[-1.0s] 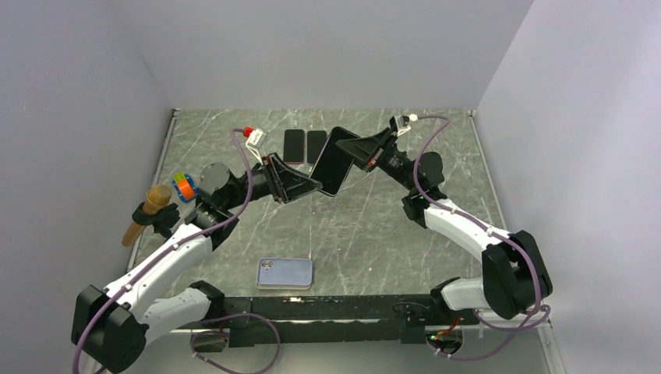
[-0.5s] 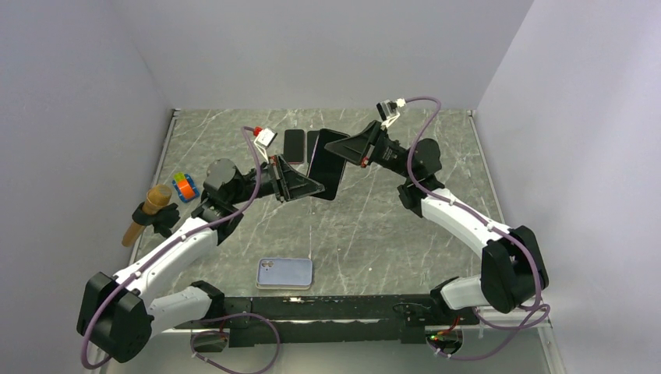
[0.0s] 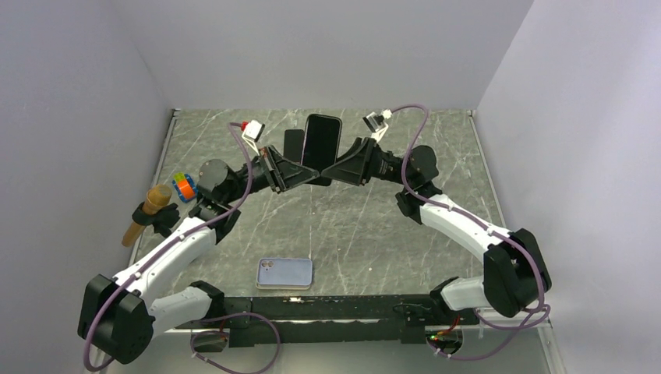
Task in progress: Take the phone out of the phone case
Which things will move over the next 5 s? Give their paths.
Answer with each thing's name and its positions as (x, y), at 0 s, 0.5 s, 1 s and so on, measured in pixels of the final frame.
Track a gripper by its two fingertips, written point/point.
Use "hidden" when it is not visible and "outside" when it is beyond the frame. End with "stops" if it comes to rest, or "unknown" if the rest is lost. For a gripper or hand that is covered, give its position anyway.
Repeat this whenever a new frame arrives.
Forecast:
black smartphone: (321, 150) (315, 144) (314, 143) (313, 143) (311, 142) (304, 143) (303, 164) (288, 163) (270, 153) (270, 148) (273, 146)
black phone case: (321, 150) (315, 144) (314, 143) (313, 143) (311, 142) (304, 143) (331, 124) (366, 126) (376, 147) (374, 158) (366, 169)
robot's left gripper: (319, 172)/(319, 172) (314, 166)/(314, 166) (313, 165)/(313, 165) (312, 165)/(312, 165) (312, 166)/(312, 166) (307, 167)/(307, 167) (307, 192)/(307, 192) (288, 176)/(289, 176) (265, 162)/(266, 162) (273, 157)/(274, 157) (269, 160)/(278, 157)
robot's right gripper: (322, 171)/(320, 168) (324, 179)/(323, 175) (322, 180)/(321, 176) (320, 183)/(320, 178) (319, 177)/(319, 173) (312, 171)/(312, 170) (334, 133)/(334, 134) (373, 149)/(375, 149) (377, 176)/(378, 176) (376, 182)/(378, 182) (374, 188)/(376, 188)

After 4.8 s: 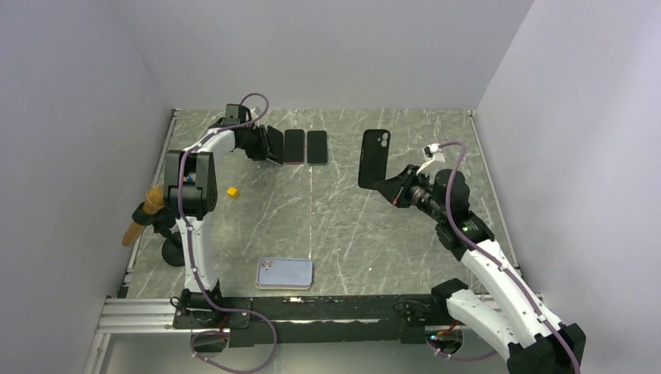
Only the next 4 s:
black phone case: (374, 159) (355, 185) (333, 213) (297, 250) (289, 267) stops
robot's left gripper: (272, 159)/(277, 157) (260, 160)/(276, 155) (264, 126)/(287, 128) (238, 117)/(266, 119) (218, 117)/(246, 114) stops
robot's right gripper: (376, 184)/(378, 184) (367, 202)/(368, 202) (346, 230)/(348, 229) (321, 257)/(322, 256) (312, 264)/(312, 262) (309, 266)/(310, 264) (307, 268)/(307, 266) (303, 265)/(307, 252) (308, 237)/(325, 212)

